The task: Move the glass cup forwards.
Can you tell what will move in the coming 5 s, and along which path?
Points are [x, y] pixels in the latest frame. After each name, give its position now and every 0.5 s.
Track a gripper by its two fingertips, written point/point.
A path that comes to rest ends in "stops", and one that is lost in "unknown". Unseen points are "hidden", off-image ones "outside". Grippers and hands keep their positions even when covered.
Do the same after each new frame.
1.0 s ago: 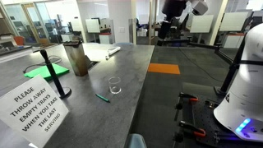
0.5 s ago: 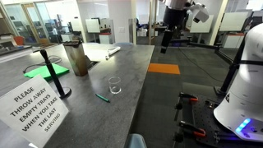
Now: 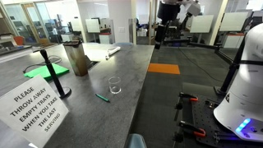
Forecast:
clear glass cup: [115, 86] [115, 86] [115, 86] [115, 86] [115, 86] [115, 86] [113, 81] [110, 76] [104, 75] [98, 81] [100, 81]
gripper: [161, 41]/[157, 48] [143, 49]/[136, 55] [129, 63]/[120, 68] [126, 70]/[117, 74] [125, 76]/[116, 81] [123, 79]/[119, 81] [120, 78]/[119, 79] [114, 71]/[114, 71] [109, 69]/[108, 70] [102, 74]/[102, 74] [103, 75]/[103, 75]

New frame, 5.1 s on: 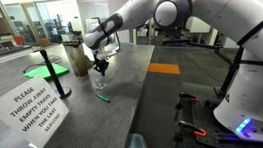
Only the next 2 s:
gripper: [104, 75]/[103, 76] [103, 76]/[103, 77] [103, 77]/[103, 77] [105, 75]/[102, 77] [106, 65]/[98, 69]

